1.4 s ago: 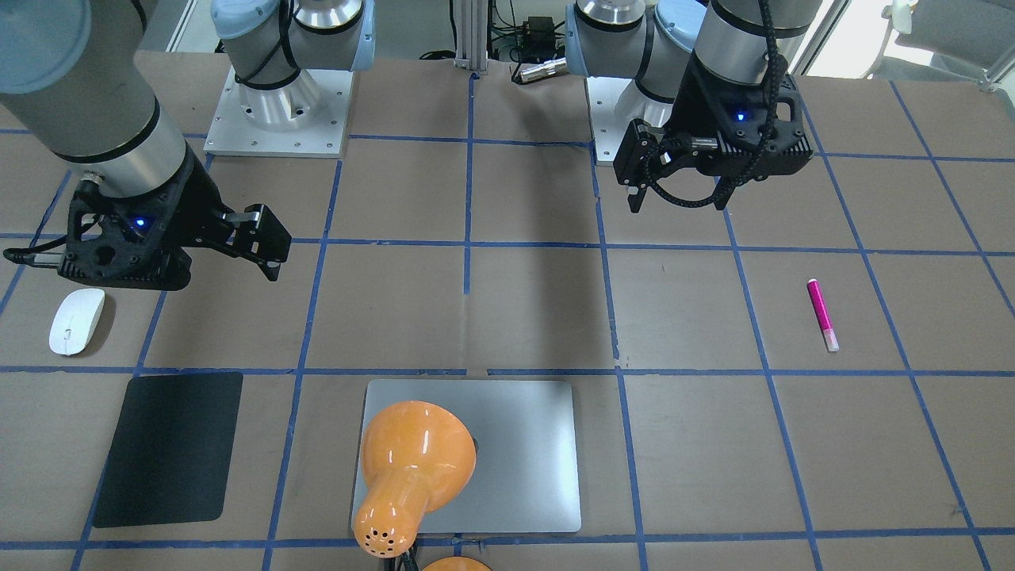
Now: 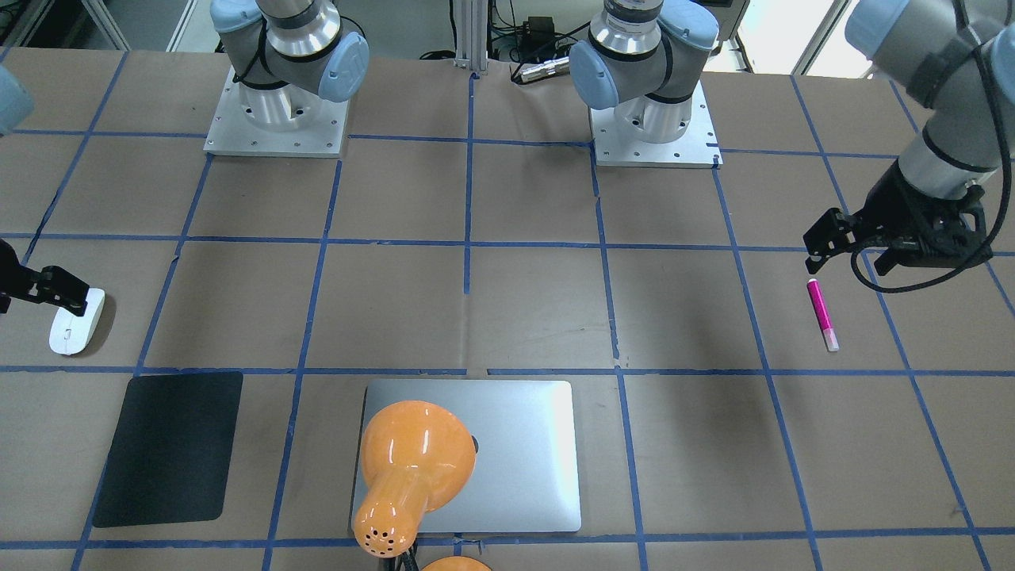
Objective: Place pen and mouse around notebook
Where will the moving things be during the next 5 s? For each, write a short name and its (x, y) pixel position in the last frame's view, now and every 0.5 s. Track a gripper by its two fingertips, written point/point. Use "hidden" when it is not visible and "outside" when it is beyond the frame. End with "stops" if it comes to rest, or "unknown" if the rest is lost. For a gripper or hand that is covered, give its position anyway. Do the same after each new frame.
white computer mouse: (76, 320) (76, 320) (76, 321) (75, 324) (76, 325) (82, 360) (90, 409) (151, 456) (165, 463) stops
pink pen: (822, 314) (822, 314) (822, 314) (822, 314) (822, 314) (767, 317) (690, 322) (557, 308) (494, 288) (487, 282) (480, 276)
robot's left gripper: (871, 268)/(808, 266) (850, 294)/(801, 290) (841, 307)/(798, 305) (823, 311)/(808, 310) (820, 311)/(811, 310) (802, 308)/(793, 309) (684, 318)/(677, 323) (548, 307)/(543, 314) (479, 285)/(477, 293) (465, 282)/(463, 291) (469, 270)/(459, 307)
robot's right gripper: (83, 310)/(12, 306) (95, 302)/(32, 299) (105, 305)/(44, 303) (110, 309)/(50, 308) (107, 311)/(56, 310) (85, 325)/(44, 324) (122, 389)/(77, 390) (185, 444)/(142, 448) (191, 446)/(144, 451) (185, 421)/(112, 429) (222, 352)/(142, 361)

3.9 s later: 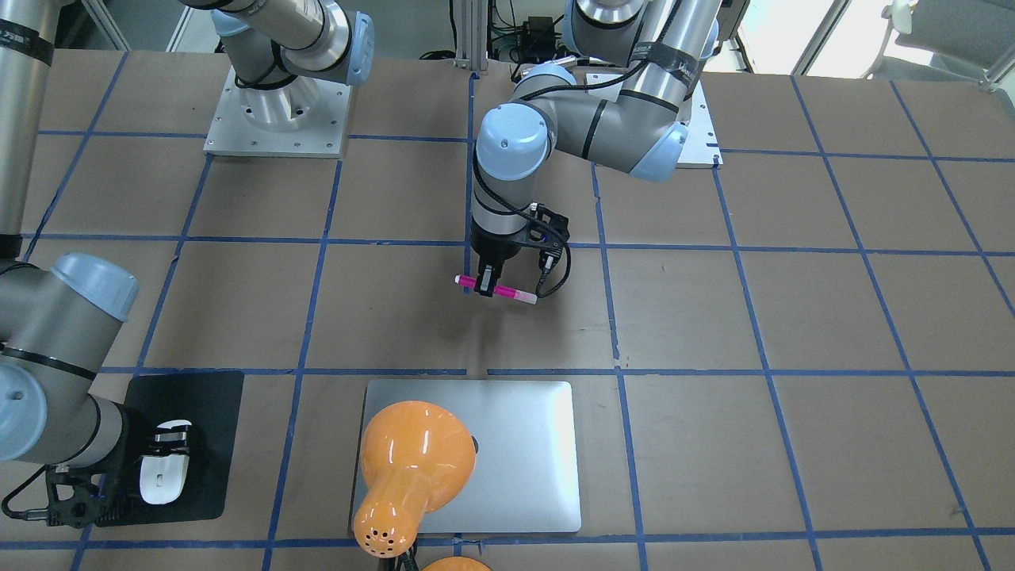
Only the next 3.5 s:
pink pen: (496, 290) (489, 284) (482, 278) stops
robot's left gripper: (491, 286)/(489, 294) (464, 283)/(463, 292) (466, 274)/(460, 303) (501, 248)/(471, 293) (597, 208)/(540, 235) (702, 186)/(633, 191) (732, 182)/(660, 184) (729, 178)/(658, 180)
robot's right gripper: (193, 446)/(150, 450) (188, 431)/(117, 439) (209, 379)/(131, 388) (250, 242)/(167, 249) (250, 190)/(166, 191) (251, 219)/(168, 216) (241, 256)/(157, 252) (241, 257)/(157, 252)

